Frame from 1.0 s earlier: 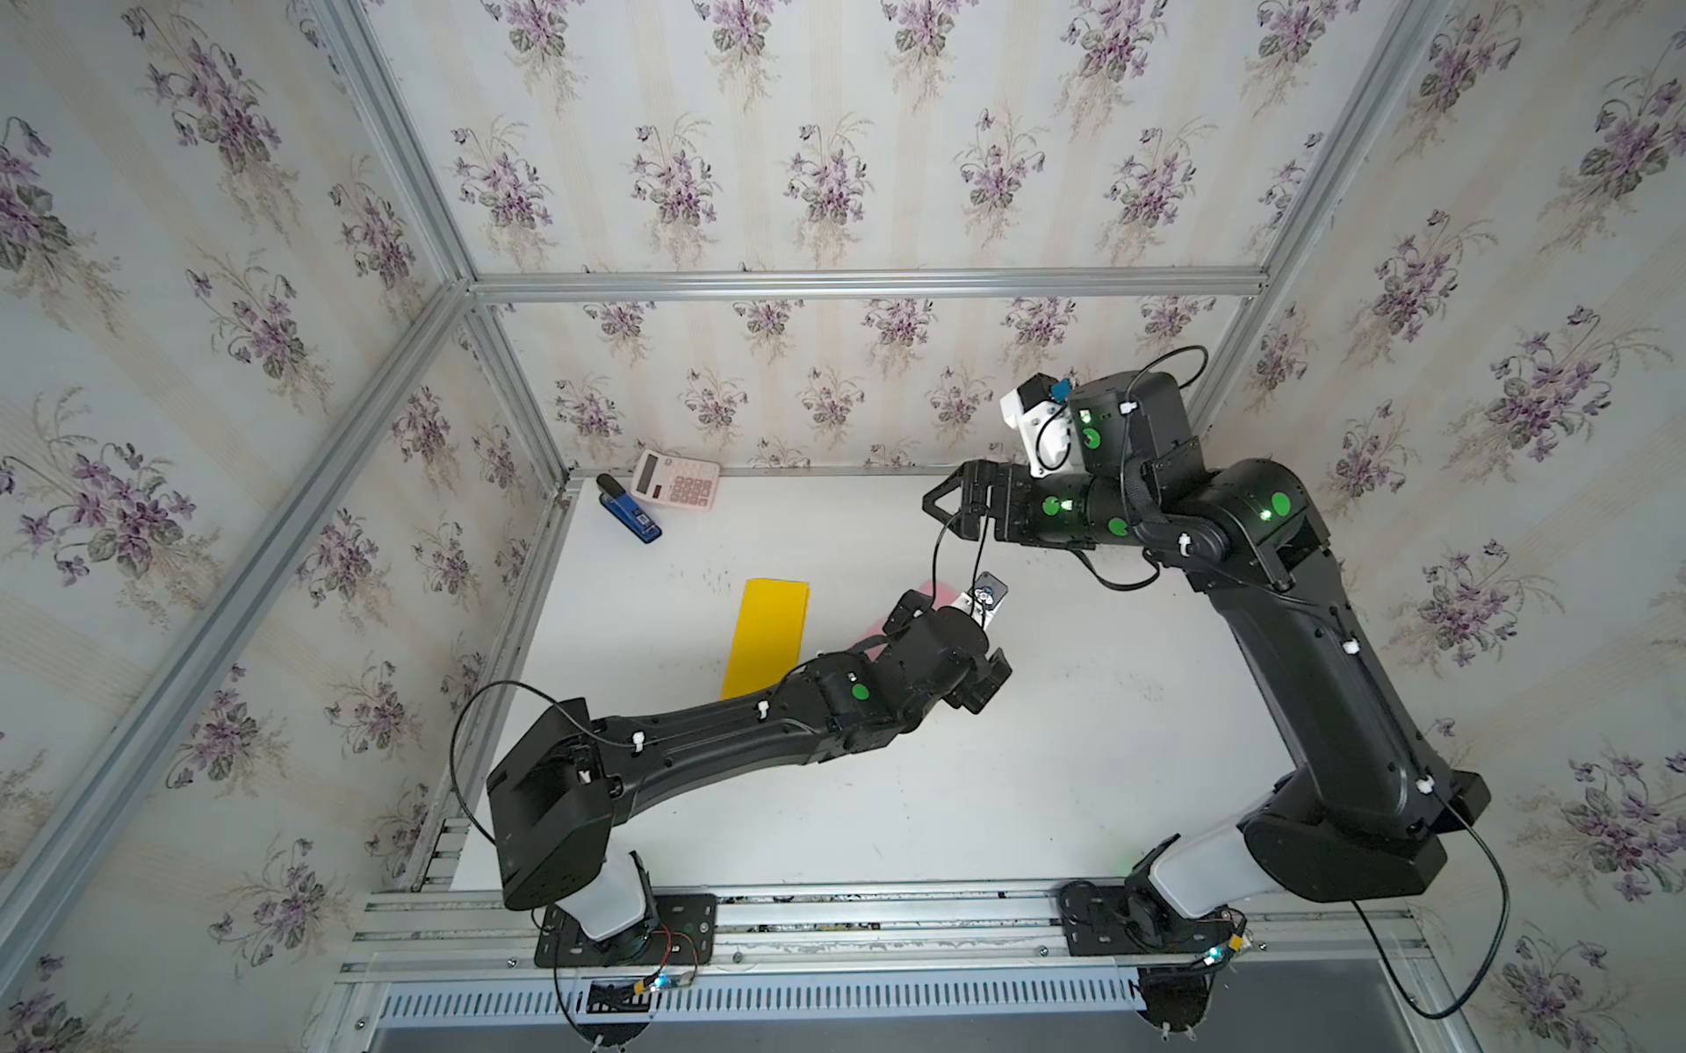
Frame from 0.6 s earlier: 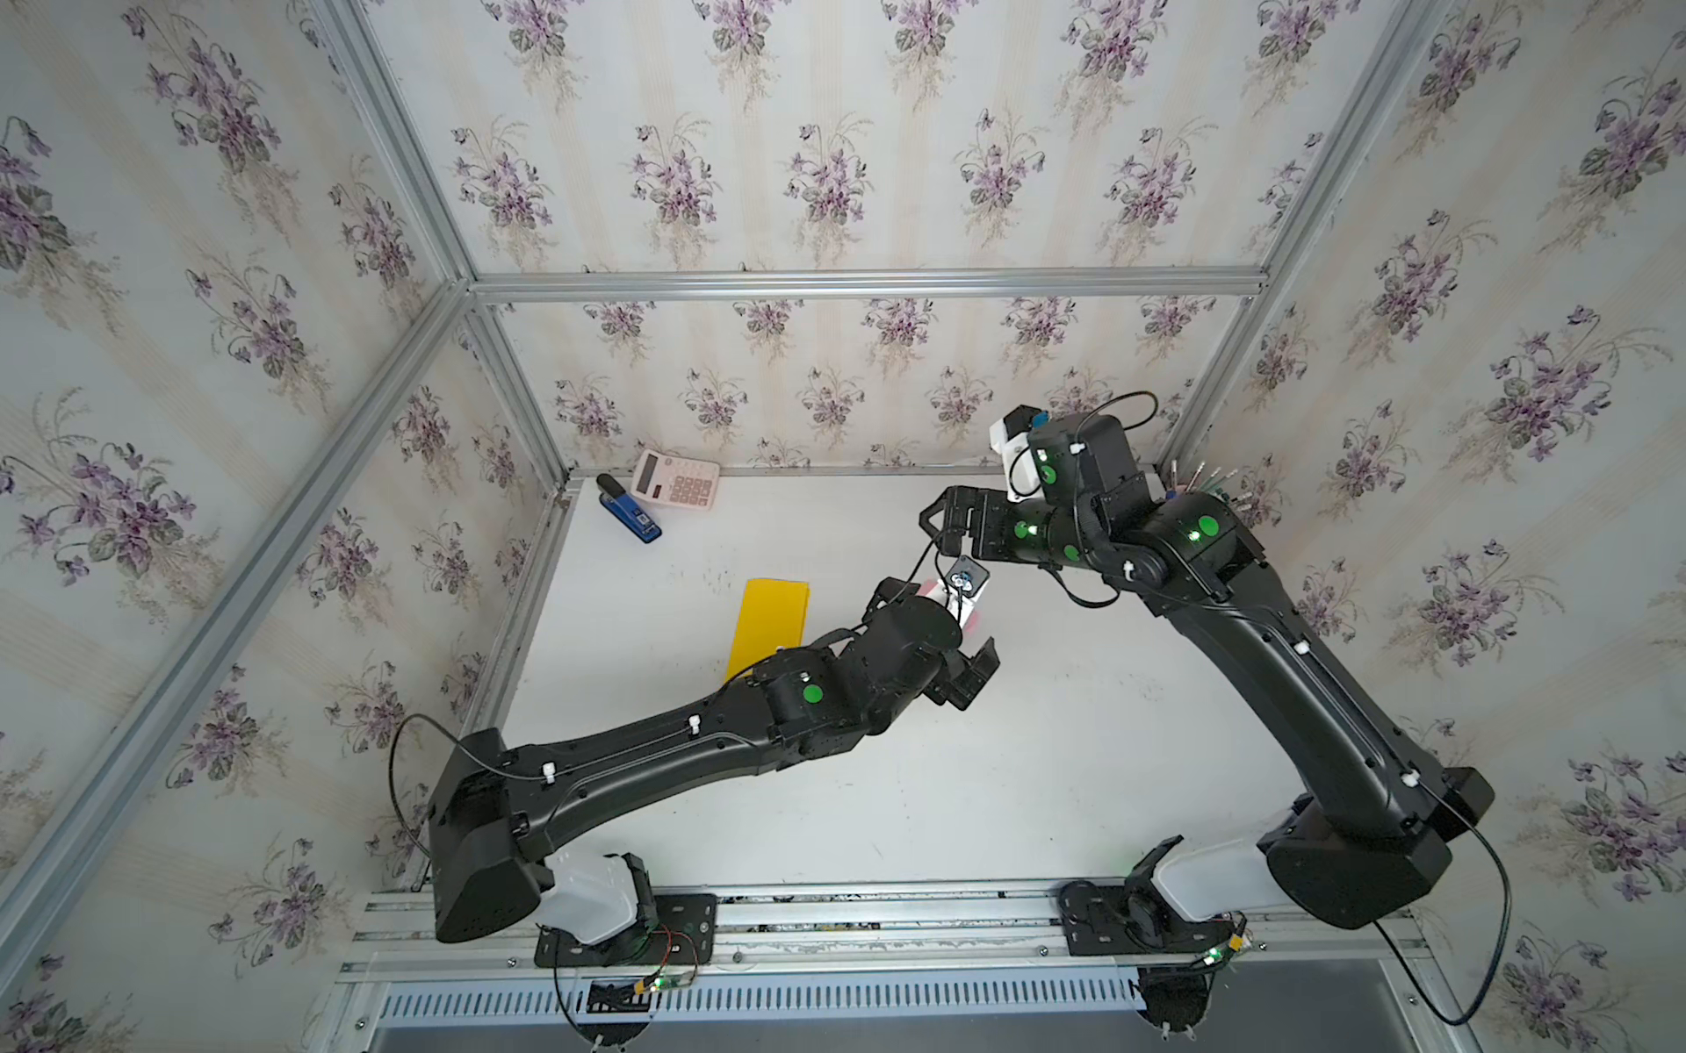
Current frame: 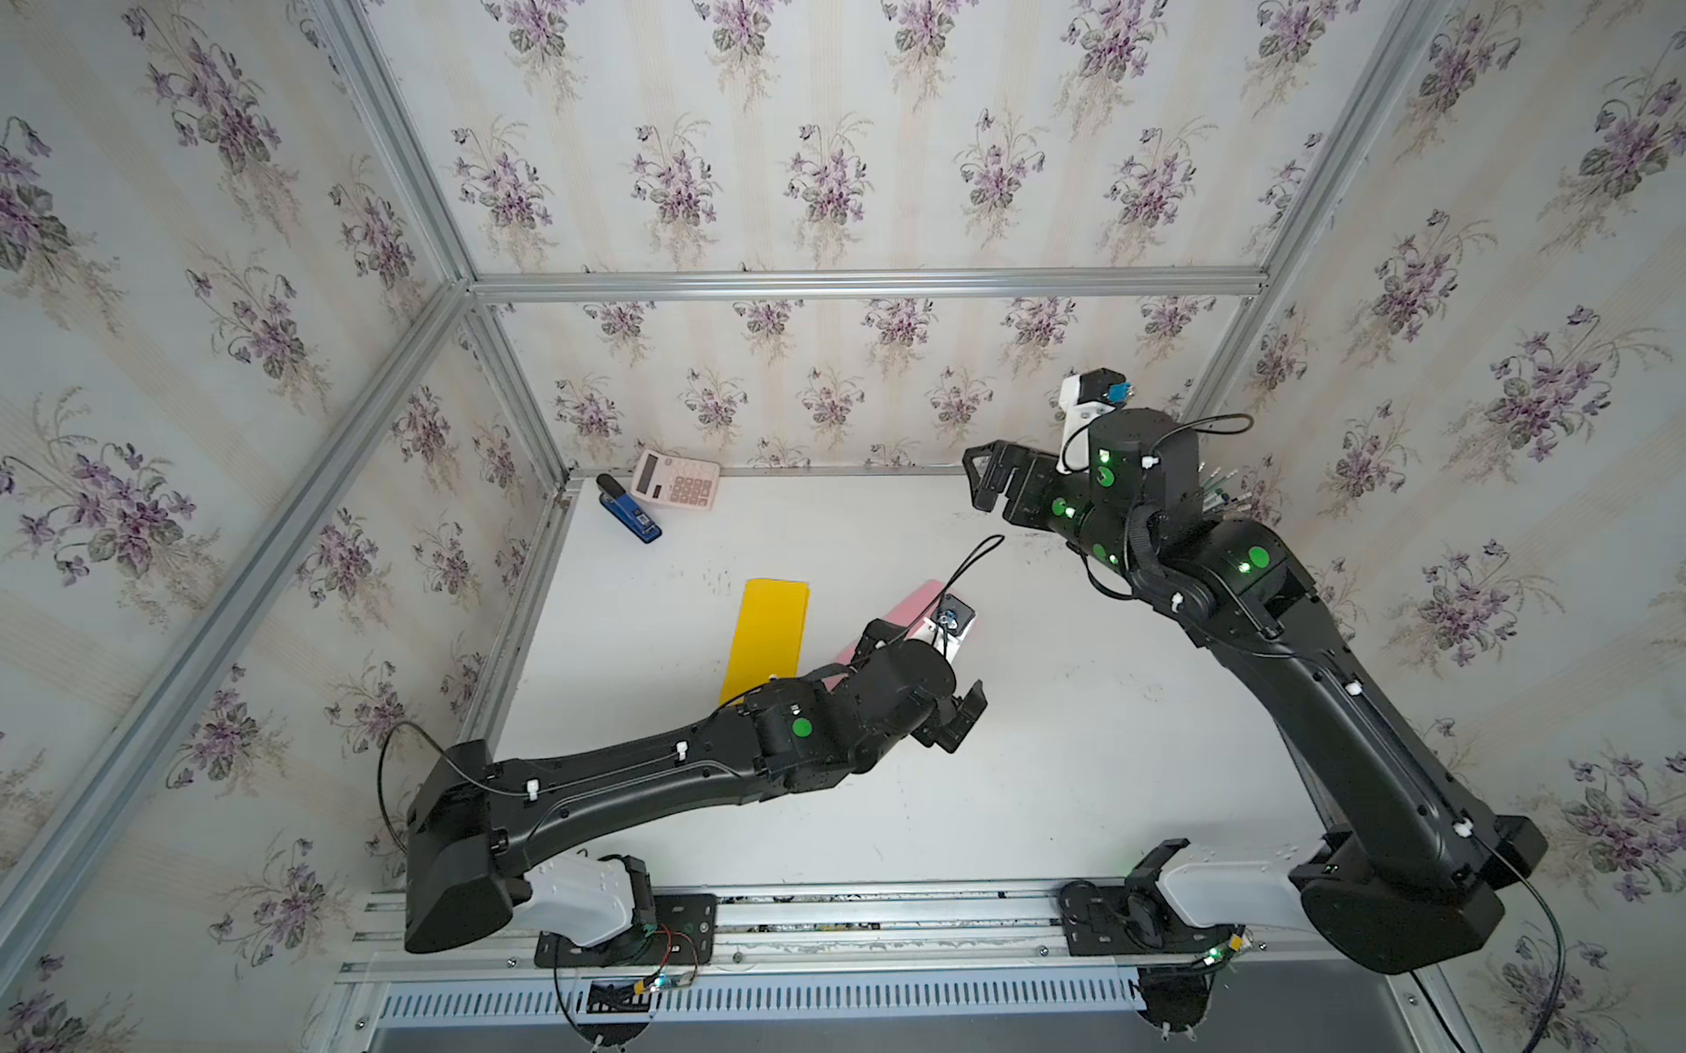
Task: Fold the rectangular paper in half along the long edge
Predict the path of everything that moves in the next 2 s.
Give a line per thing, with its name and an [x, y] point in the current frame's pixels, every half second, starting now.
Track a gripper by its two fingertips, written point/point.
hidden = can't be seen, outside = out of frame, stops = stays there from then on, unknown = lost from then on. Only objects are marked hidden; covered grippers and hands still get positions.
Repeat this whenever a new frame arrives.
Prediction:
robot's left gripper: [907, 633]/[975, 684] [681, 572]/[761, 575] [600, 641]/[669, 627] [649, 622]/[710, 619] [657, 610]/[717, 613]
robot's right gripper: [970, 454]/[1040, 471] [1075, 473]/[1154, 491] [1080, 620]/[1150, 629] [1068, 609]/[1133, 613] [1054, 607]/[1117, 604]

